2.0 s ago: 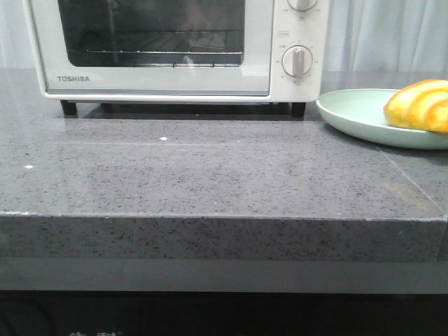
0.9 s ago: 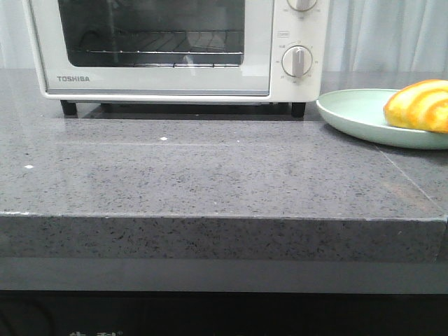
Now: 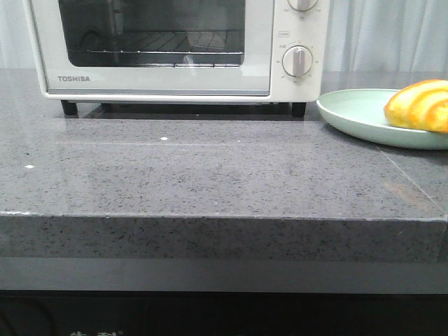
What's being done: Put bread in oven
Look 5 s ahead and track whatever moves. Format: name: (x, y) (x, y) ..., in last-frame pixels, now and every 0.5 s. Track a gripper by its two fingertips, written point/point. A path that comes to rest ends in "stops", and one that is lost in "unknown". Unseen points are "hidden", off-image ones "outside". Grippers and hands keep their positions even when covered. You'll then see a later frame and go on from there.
white oven door with glass window: (154, 39) (154, 39) (154, 39) (152, 39) (147, 68) (143, 107) (143, 111) (142, 115) stops
robot's left gripper: outside outside outside outside outside (103, 97)/(103, 97) outside outside stops
robot's right gripper: outside outside outside outside outside outside outside outside outside outside (428, 70)/outside

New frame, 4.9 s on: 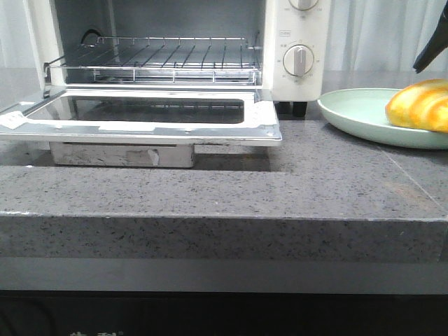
golden croissant: (427, 106) (428, 107) (414, 89) (375, 41) (254, 21) (166, 19) (165, 35) (162, 45) stops
robot's right gripper: (433, 65)/outside (432, 81)/outside (442, 81)/outside outside outside/(217, 2) outside/(193, 11) outside/(197, 25) outside/(197, 16) outside outside outside

